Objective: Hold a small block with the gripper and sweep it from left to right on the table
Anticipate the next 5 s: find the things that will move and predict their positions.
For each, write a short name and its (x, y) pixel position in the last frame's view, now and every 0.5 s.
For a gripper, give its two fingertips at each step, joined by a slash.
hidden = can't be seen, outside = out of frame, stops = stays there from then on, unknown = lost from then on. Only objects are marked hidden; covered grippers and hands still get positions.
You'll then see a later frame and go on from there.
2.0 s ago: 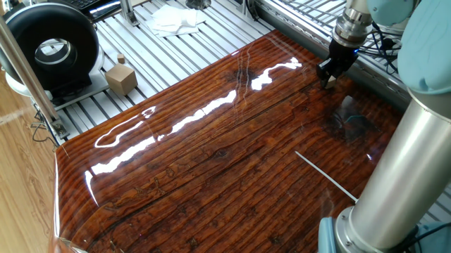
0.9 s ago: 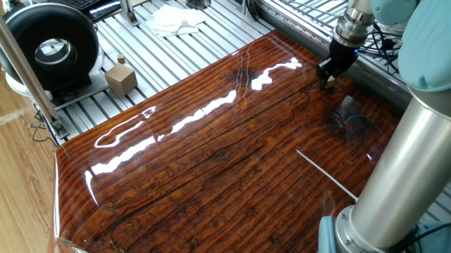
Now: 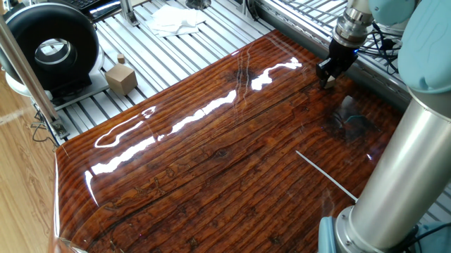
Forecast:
small wooden block: (328, 82) (327, 82) (327, 82) (327, 82) (326, 82) (326, 82) (325, 82) (324, 82) (323, 83) (321, 84) (318, 85)
gripper: (323, 83)/(323, 83) (323, 83)/(323, 83) (322, 83)/(322, 83) (321, 84)/(322, 84) (320, 84)/(320, 84) (319, 84)/(319, 84) (318, 84)/(318, 84) (317, 84)/(317, 84) (315, 85)/(315, 85) stops

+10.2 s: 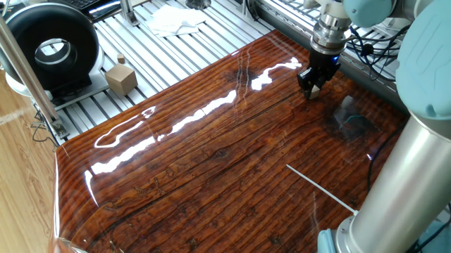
small wooden block: (313, 92) (312, 92) (312, 92) (312, 92) (311, 92) (311, 93) (311, 93) (311, 93) (310, 93) (308, 95) (305, 96)
gripper: (309, 93)/(310, 93) (309, 94)/(309, 94) (308, 94)/(309, 94) (308, 94)/(308, 94) (308, 94)/(308, 94) (307, 94)/(307, 94) (306, 95)/(306, 95) (306, 95)/(306, 95) (304, 96)/(305, 96) (302, 97)/(302, 97) (299, 99)/(299, 99)

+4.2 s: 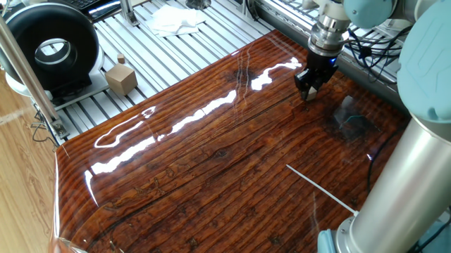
small wooden block: (310, 93) (307, 95) (304, 97) (301, 99) (299, 100) (299, 99) (299, 98) stops
gripper: (304, 96)/(304, 96) (301, 98)/(301, 97) stops

